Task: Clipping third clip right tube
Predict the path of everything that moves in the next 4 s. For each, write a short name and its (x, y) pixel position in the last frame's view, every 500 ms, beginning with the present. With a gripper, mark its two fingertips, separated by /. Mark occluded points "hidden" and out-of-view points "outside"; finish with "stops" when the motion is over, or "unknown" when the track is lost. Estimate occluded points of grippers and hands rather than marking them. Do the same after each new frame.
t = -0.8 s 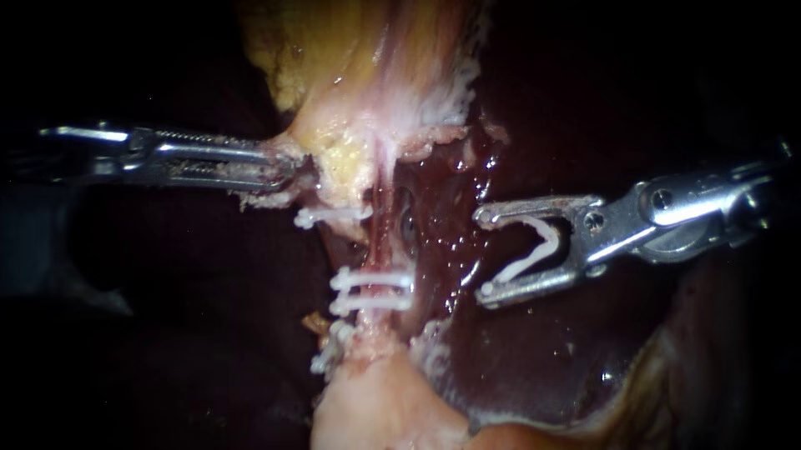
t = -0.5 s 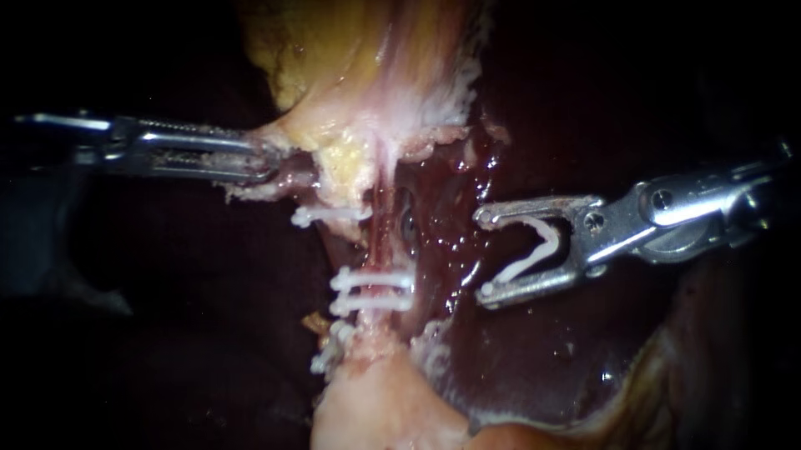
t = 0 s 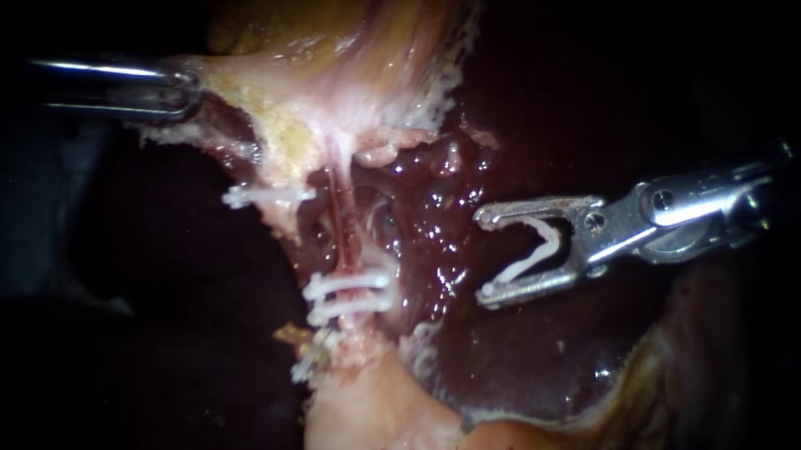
white surgical clip: (526, 247) (512, 252) (442, 241) (377, 235) (346, 236) (333, 237) (327, 238) (317, 231) (306, 227)
left gripper: (200, 87)/(193, 109) (186, 91)/(179, 114) (186, 92)/(179, 114) (186, 92)/(179, 113) (186, 87)/(179, 108) (185, 83)/(177, 105) stops
right gripper: (478, 216)/(479, 297) (466, 219)/(464, 300) (403, 210)/(393, 283) (345, 206)/(327, 274) (307, 211)/(292, 274) (283, 215)/(278, 272) (271, 216)/(269, 271) (262, 212)/(258, 259) (250, 221)/(247, 241)

